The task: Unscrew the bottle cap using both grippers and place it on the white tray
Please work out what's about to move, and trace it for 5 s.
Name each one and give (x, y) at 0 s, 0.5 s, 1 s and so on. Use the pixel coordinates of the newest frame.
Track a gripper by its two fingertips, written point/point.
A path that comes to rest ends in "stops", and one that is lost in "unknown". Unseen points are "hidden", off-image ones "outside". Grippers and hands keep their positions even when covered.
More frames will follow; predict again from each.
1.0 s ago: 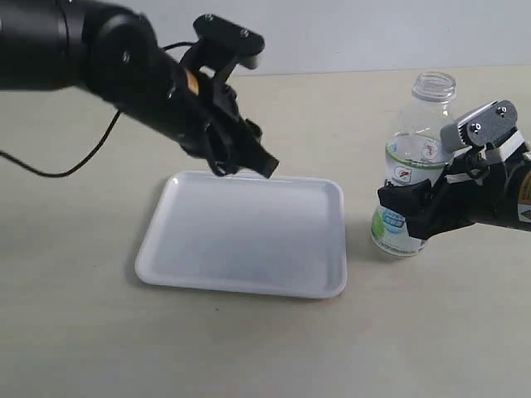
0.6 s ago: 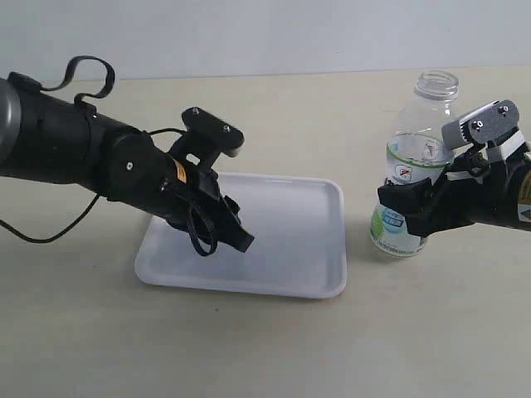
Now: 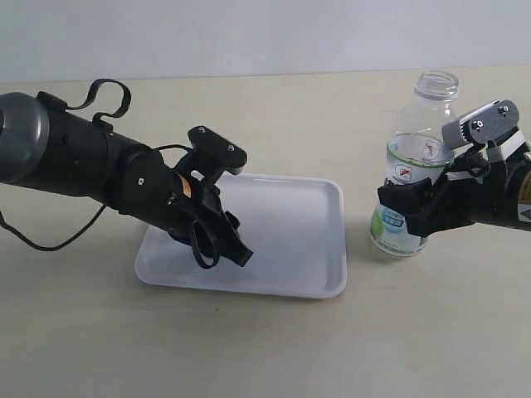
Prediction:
clear plastic bottle with green and white label: (414, 165) (413, 162) (408, 126) (391, 142) (388, 145) stops
robot's left gripper: (218, 224)/(242, 243) (209, 215)/(249, 248) (203, 170)/(248, 204) (176, 134)/(230, 166) (175, 133)/(229, 165) (175, 133)/(229, 165) (176, 133)/(229, 165) (191, 153)/(195, 155) (119, 155)/(120, 155) (101, 149)/(102, 150) outside
robot's right gripper: (377, 195)/(409, 177) (376, 195)/(407, 177) (375, 144)/(407, 125) (358, 169)/(385, 144) (355, 174)/(381, 151) (349, 174)/(385, 143) (372, 192)/(413, 170) (459, 160)/(484, 155) (491, 138)/(491, 138) stops

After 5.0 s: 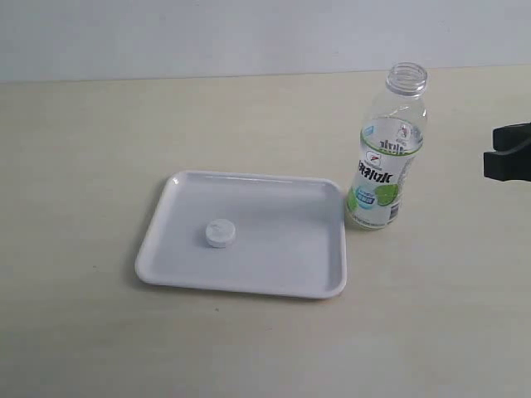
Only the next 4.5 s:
robot's right gripper: (491, 138)/(492, 137) (491, 138)/(492, 137) (491, 138)/(492, 137) (491, 138)/(492, 137) (491, 137)/(492, 137) outside outside outside outside outside

